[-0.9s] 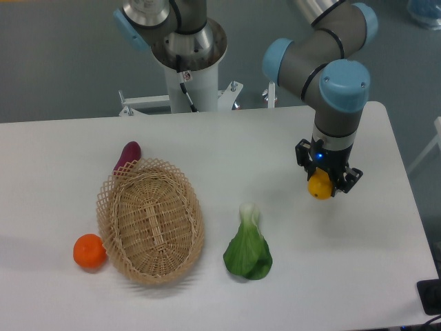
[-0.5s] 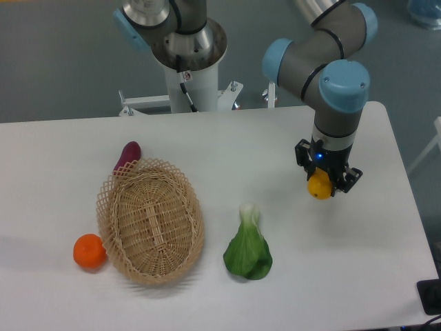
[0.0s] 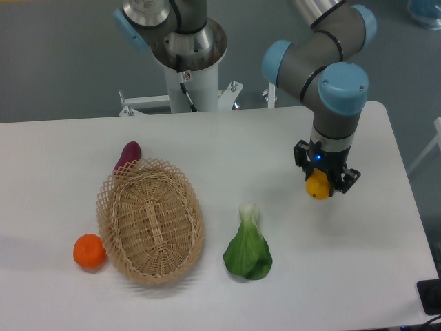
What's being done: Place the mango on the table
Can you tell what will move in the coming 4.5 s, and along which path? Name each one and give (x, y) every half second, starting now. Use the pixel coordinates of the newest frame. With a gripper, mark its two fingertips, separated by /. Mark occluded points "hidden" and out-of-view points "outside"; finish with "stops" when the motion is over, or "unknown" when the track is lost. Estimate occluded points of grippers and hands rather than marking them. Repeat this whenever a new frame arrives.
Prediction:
yellow mango: (322, 181) (306, 177) (286, 169) (272, 169) (257, 168) stops
gripper: (326, 189)/(316, 183) (307, 185)/(298, 179) (289, 176)/(281, 170) (260, 175)/(252, 166) (263, 181)/(239, 158) (271, 183)/(246, 160) (303, 186)/(275, 164) (330, 204)/(298, 183) (360, 211)/(323, 191) (363, 209)/(327, 189)

